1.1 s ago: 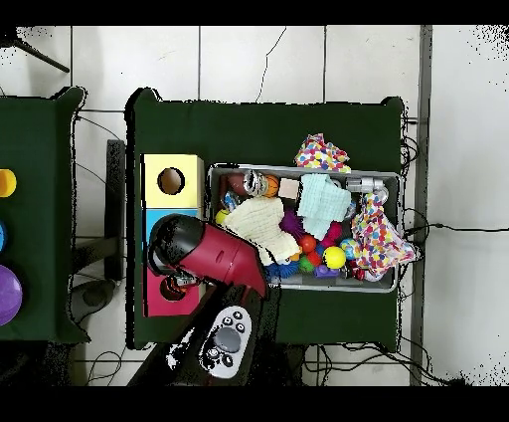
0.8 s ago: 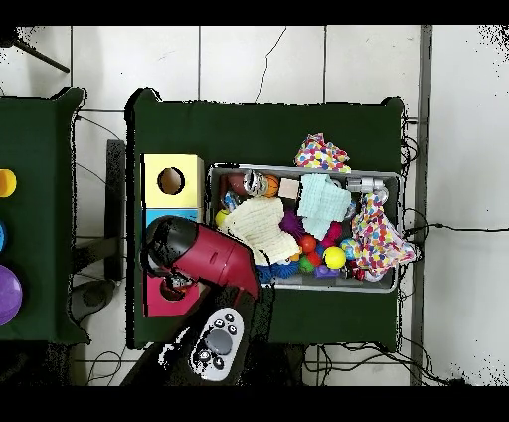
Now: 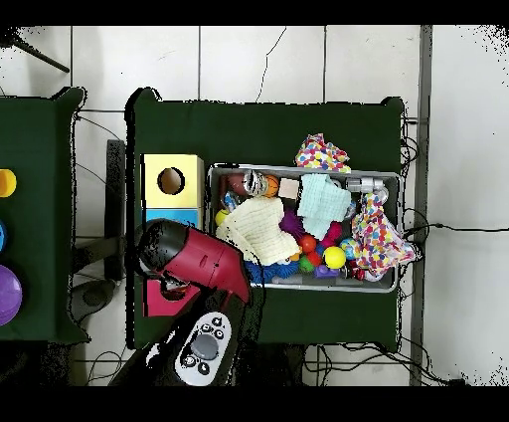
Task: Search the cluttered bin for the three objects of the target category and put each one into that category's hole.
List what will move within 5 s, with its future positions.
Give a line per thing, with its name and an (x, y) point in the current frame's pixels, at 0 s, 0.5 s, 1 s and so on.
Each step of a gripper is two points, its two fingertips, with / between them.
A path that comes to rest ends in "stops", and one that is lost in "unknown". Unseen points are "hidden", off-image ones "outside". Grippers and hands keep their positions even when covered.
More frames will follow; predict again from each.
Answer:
gripper: (181, 276)/(181, 276) (181, 276)/(181, 276) (181, 276)/(181, 276) (182, 276)/(182, 276) (184, 276)/(184, 276) (183, 276)/(183, 276) (183, 277)/(183, 277) (183, 277)/(183, 277) (183, 277)/(183, 277) (189, 280)/(189, 280) (224, 266)/(224, 266)

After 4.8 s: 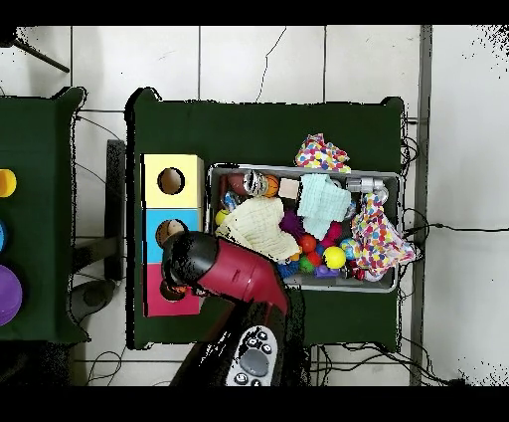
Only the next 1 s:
gripper: (214, 273)/(214, 273) (262, 237)/(262, 237) (296, 213)/(296, 213)

